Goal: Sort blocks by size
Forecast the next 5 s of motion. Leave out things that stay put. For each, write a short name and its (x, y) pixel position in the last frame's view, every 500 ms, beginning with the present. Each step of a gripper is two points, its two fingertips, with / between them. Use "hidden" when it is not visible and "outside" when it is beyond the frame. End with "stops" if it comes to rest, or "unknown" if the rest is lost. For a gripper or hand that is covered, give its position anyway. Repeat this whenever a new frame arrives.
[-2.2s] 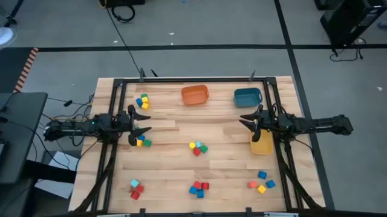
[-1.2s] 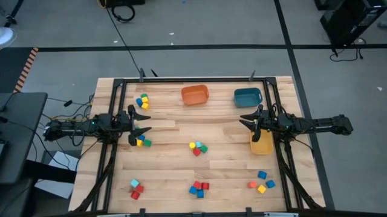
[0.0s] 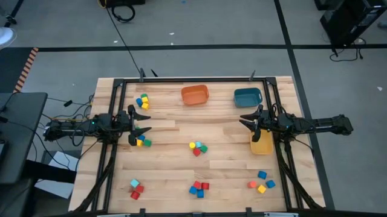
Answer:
robot's right gripper: (239, 120)/(240, 116) (239, 120)/(240, 116) (239, 120)/(240, 116) (239, 120)/(240, 116) (240, 115)/(241, 111) (241, 113)/(244, 106) (244, 108)/(248, 99) (237, 132)/(243, 125) (248, 161)/(257, 156) (252, 182)/(261, 178) (250, 185)/(259, 181)

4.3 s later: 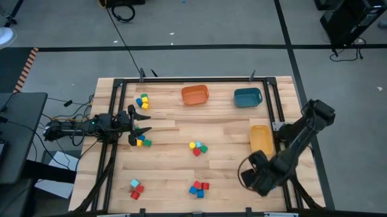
robot's right gripper: (253, 176)/(262, 173) (250, 185)/(258, 181) (250, 185)/(258, 181) (250, 186)/(257, 183) (250, 186)/(255, 184) (251, 180)/(256, 178) (247, 151)/(253, 148) (222, 118)/(227, 114) (193, 94)/(197, 91) (191, 94)/(195, 91) (194, 90)/(198, 87)

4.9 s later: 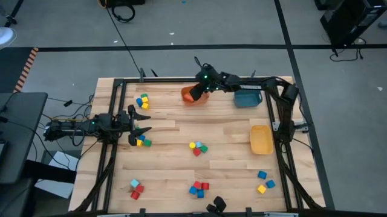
robot's left gripper: (151, 119)/(152, 128) (151, 118)/(152, 128) (150, 116)/(150, 126) (150, 115)/(151, 124) (156, 120)/(157, 129) (158, 129)/(158, 139) (153, 135)/(153, 144) (152, 137)/(152, 146) (145, 138)/(145, 146) (146, 137)/(147, 146) (150, 138)/(150, 146)
robot's right gripper: (192, 90)/(196, 87) (207, 102)/(211, 98) (222, 127)/(226, 123) (226, 137)/(229, 132) stops

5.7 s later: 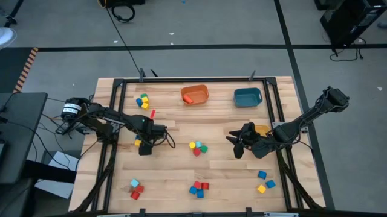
green cylinder block: hidden hidden hidden hidden (191, 122) (200, 110) (201, 112) stops
robot's left gripper: (148, 137)/(148, 144) (148, 138)/(148, 143) (148, 139)/(148, 143) (166, 136)/(166, 141) (195, 118)/(196, 124) (200, 105)/(201, 109) (203, 111)/(204, 114) (204, 112)/(205, 115) (204, 113)/(205, 116) stops
robot's right gripper: (226, 137)/(229, 133) (226, 137)/(229, 133) (226, 137)/(229, 133) (226, 134)/(229, 130) (225, 132)/(229, 128) (222, 125)/(227, 121) (209, 125)/(214, 119) (201, 121)/(209, 114) (199, 118)/(205, 113) stops

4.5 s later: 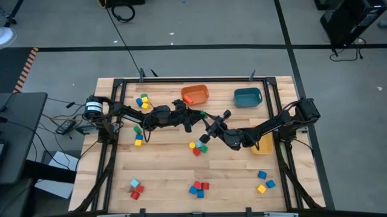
green cylinder block: (203, 114) (203, 115) (207, 111) (216, 99) (222, 92) hidden hidden hidden (242, 96) stops
robot's left gripper: (204, 113)/(205, 116) (204, 112)/(205, 118) (203, 108)/(204, 114) (200, 110)/(201, 117) (194, 115)/(196, 122) stops
robot's right gripper: (201, 117)/(204, 113) (201, 117)/(204, 114) (205, 113)/(208, 110) (211, 103)/(215, 101) (232, 87)/(235, 87) (240, 94)/(244, 94) (240, 93)/(244, 93) (242, 96)/(246, 95) (236, 109)/(239, 108) (223, 120)/(224, 118) (215, 125)/(217, 122)

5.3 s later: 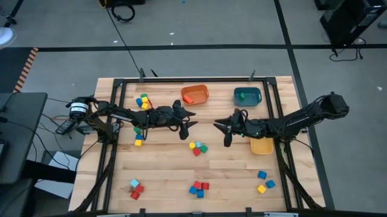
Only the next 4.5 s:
robot's left gripper: (196, 114)/(198, 122) (184, 118)/(184, 126) (164, 130)/(163, 139) stops
robot's right gripper: (213, 124)/(215, 121) (211, 130)/(214, 123) (207, 143)/(209, 132) (205, 153)/(207, 143) (203, 151)/(206, 143) (209, 145)/(211, 140) (244, 130)/(247, 126) (258, 143)/(262, 140) (258, 144)/(264, 138) (260, 139)/(262, 138)

